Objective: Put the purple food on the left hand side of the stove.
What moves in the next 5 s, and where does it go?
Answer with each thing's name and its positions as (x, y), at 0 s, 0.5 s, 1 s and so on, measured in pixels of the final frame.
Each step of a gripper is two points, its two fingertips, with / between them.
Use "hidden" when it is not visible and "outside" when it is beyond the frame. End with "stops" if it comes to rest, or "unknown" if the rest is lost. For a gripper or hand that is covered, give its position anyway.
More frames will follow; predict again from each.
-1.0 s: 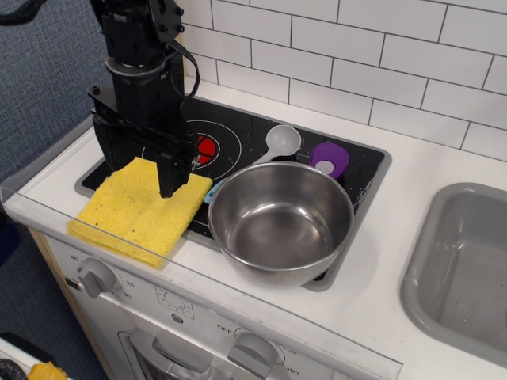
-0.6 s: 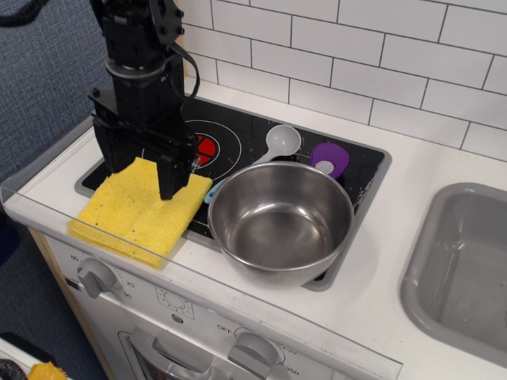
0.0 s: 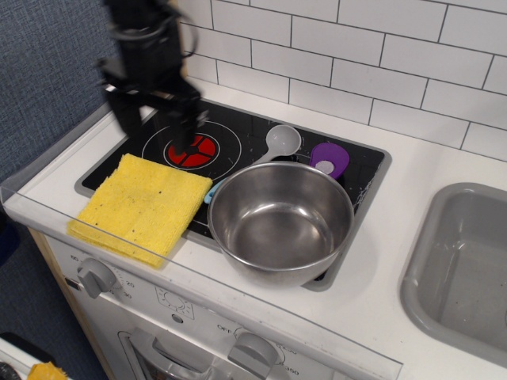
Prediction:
purple toy eggplant: (324, 169) (324, 169) (324, 169) (324, 169) (326, 170) (341, 113) (321, 60) (254, 79) (170, 75) (166, 113) (161, 121)
black robot gripper: (132, 133)/(181, 152) (224, 115)/(278, 130) (287, 141)/(345, 152) (295, 173)/(353, 187) (303, 177)/(350, 190) (323, 120)/(370, 130) (306, 65)/(355, 74) (241, 83)/(290, 93) (155, 78)/(201, 87) (154, 115)/(194, 125) (144, 124)/(188, 134)

